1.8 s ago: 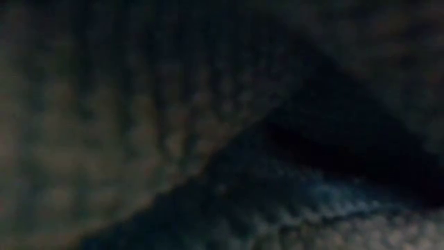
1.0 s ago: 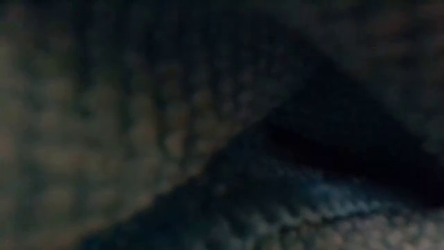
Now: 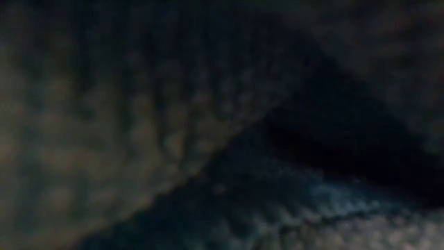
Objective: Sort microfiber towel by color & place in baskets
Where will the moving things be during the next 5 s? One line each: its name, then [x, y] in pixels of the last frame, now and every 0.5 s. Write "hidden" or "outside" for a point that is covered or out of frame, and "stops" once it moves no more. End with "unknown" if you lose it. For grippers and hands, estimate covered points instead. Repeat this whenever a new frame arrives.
gray waffle-weave microfiber towel: [222, 125] [222, 125] [222, 125] [222, 125] [222, 125] [222, 125] [222, 125] [222, 125] [222, 124] [221, 120] [218, 115]

